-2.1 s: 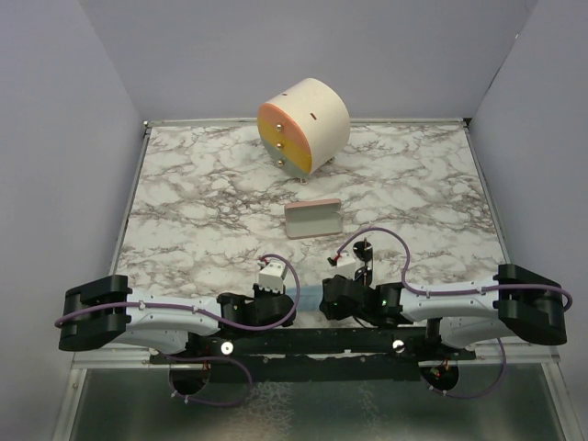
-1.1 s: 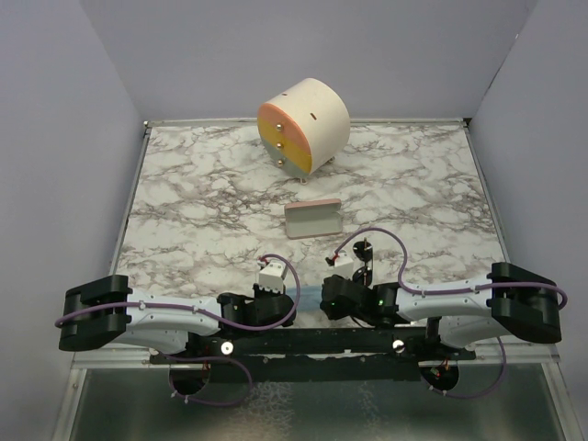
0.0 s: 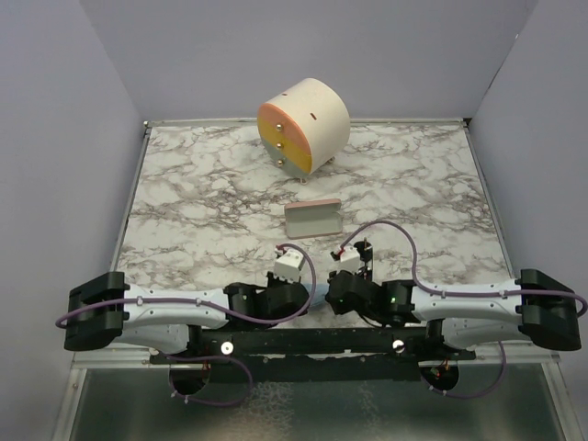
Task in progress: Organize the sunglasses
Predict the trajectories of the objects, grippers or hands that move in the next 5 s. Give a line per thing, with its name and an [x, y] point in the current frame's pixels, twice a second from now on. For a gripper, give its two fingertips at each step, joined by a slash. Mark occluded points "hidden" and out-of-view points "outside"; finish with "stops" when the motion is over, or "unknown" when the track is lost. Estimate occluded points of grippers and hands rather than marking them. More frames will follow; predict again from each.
light blue cleaning cloth: [314, 294] [317, 267] [318, 242] [319, 231] [318, 226] [318, 221] [318, 221] [317, 222] [316, 222] [318, 220] [318, 217]
robot's left gripper: [295, 293]/[295, 293] [297, 266]/[297, 266] [300, 239]/[300, 239] [300, 228]/[301, 228] [299, 219]/[299, 219] [299, 220]/[299, 220] [299, 225]/[300, 225] [298, 225]/[298, 225] [293, 225]/[294, 225] [298, 220]/[299, 220] [298, 217]/[298, 217]
robot's right gripper: [327, 296]/[328, 296] [332, 267]/[333, 267] [329, 236]/[330, 236] [327, 221]/[327, 220] [323, 215]/[324, 215] [325, 216]/[326, 216] [326, 219]/[327, 218] [328, 225]/[329, 224] [329, 228]/[330, 228] [330, 227]/[330, 227] [328, 219]/[329, 218]

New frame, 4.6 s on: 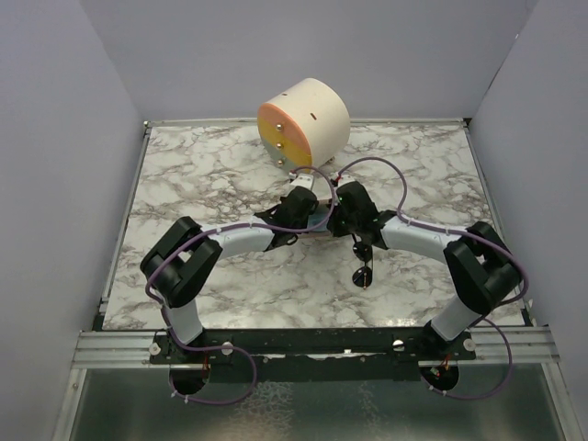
robot's left gripper: [299, 219]/[299, 219] [299, 215]/[299, 215] [301, 211]/[301, 211] [298, 220]/[298, 220] [296, 224]/[296, 224] [296, 225]/[296, 225] [297, 228]/[297, 228] stops

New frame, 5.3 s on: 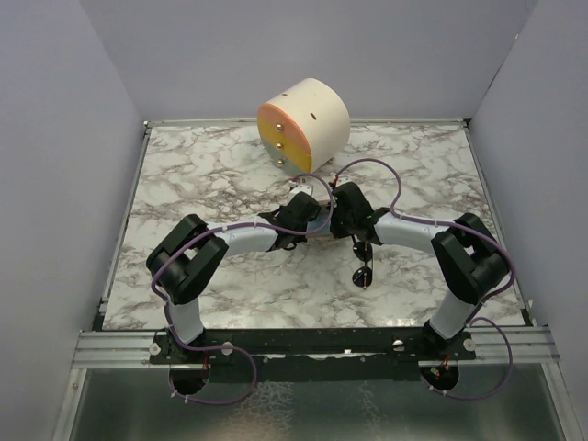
robot's right gripper: [331, 230]/[334, 229] [331, 230]/[335, 229] [330, 229]/[335, 228] [330, 226]/[336, 224] [331, 225]/[332, 225] [326, 228]/[327, 228] [321, 225]/[321, 225] [317, 225]/[318, 224] [323, 227]/[324, 226] [334, 227]/[335, 227] [337, 226]/[337, 225]

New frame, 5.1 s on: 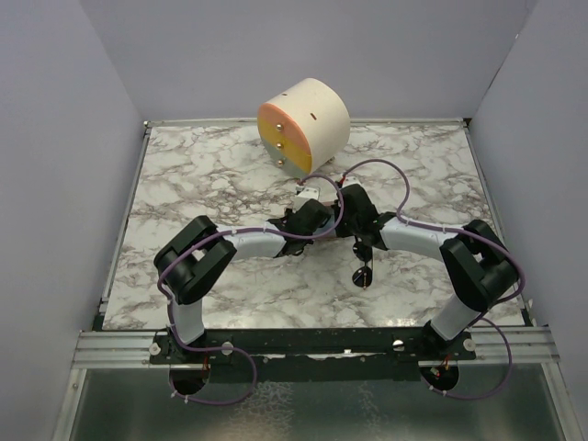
robot's left gripper: [300, 231]/[301, 231] [296, 233]/[297, 233] [292, 233]/[293, 233] [293, 213]/[295, 213] [281, 196]/[283, 196] [285, 197]/[285, 198] [282, 208]/[282, 208] [289, 213]/[289, 213] [291, 218]/[291, 218] [295, 221]/[295, 221] [284, 221]/[290, 222]
robot's right gripper: [336, 226]/[337, 226] [331, 226]/[332, 226] [331, 226]/[332, 225] [332, 225]/[333, 224] [341, 227]/[342, 227] [342, 228]/[343, 228] [340, 230]/[341, 230] [333, 228]/[334, 228] [327, 225]/[327, 225] [323, 221]/[324, 220] [329, 217]/[334, 217]

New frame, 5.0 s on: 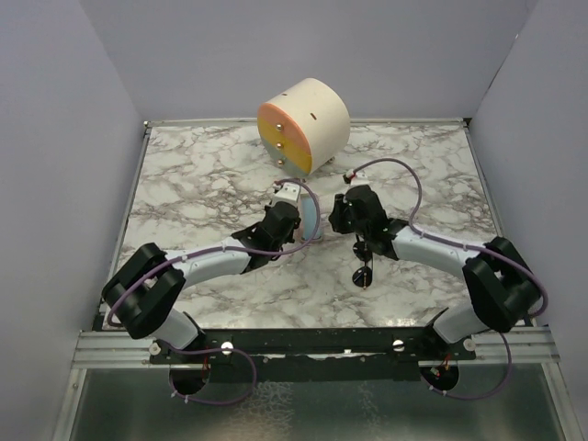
dark aviator sunglasses: [363, 264] [363, 264] [363, 264] [363, 264] [363, 264] [362, 263] [360, 263] [355, 255] [338, 234] [320, 213] [315, 213]
robot's right gripper: [330, 218]/[335, 217] [351, 241]/[361, 240] [359, 252]/[369, 253] [362, 261]/[371, 262] [363, 266]/[370, 267] [363, 266]/[367, 267] [363, 265]/[365, 265] [359, 261]/[360, 262] [339, 234]/[340, 234] [322, 213]/[323, 213] [318, 216]/[319, 216]

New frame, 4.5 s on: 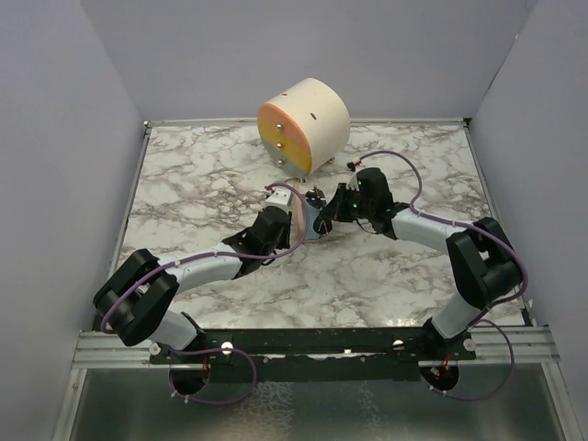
robot's right gripper: [322, 213]/[323, 213] [317, 216]/[318, 216] [308, 215]/[309, 215] [309, 217]/[310, 217] [309, 218]/[310, 218] [310, 217]/[311, 217] [311, 216]/[312, 216] [311, 219]/[311, 219] [309, 221]/[313, 221] [310, 218]/[315, 218] [325, 217]/[326, 218]

